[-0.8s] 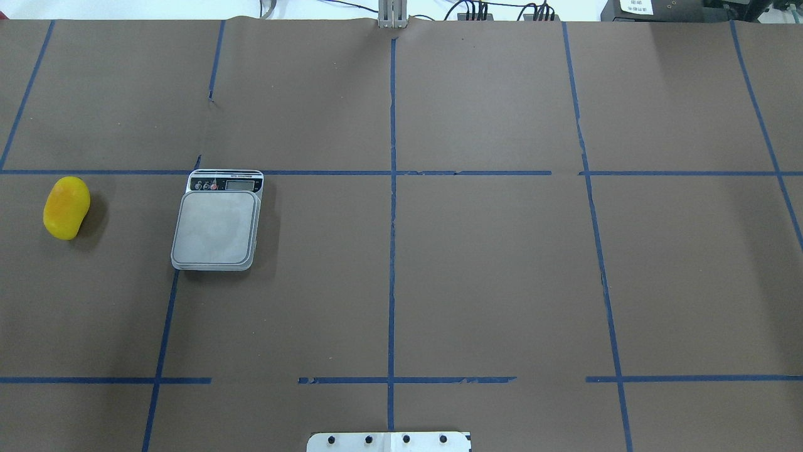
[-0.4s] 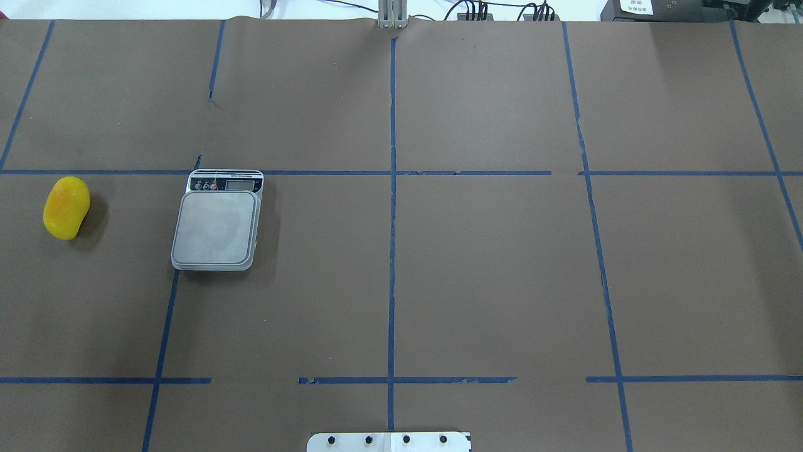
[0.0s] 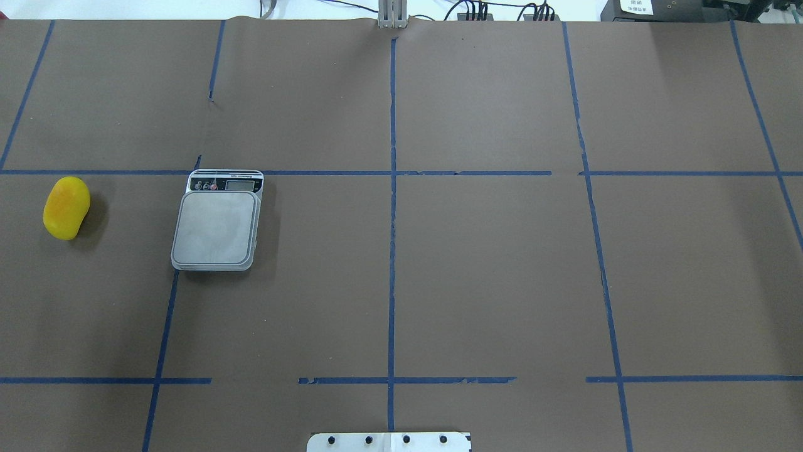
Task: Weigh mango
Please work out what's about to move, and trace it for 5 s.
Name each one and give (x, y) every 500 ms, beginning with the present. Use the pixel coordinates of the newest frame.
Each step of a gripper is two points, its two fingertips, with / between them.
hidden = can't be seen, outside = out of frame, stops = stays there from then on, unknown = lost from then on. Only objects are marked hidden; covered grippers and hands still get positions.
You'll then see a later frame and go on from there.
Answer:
yellow mango: (66, 207) (66, 207) (66, 207) (66, 207) (66, 207) (66, 207) (81, 202) (157, 218) (205, 226) (205, 220) (210, 219)
black robot gripper: outside outside outside (90, 202)/(76, 191) (85, 210)/(70, 198) (87, 208)/(68, 197) (102, 200)/(81, 190) (177, 214)/(153, 203) (225, 221)/(200, 210) (226, 216)/(201, 205) (229, 205)/(205, 194)

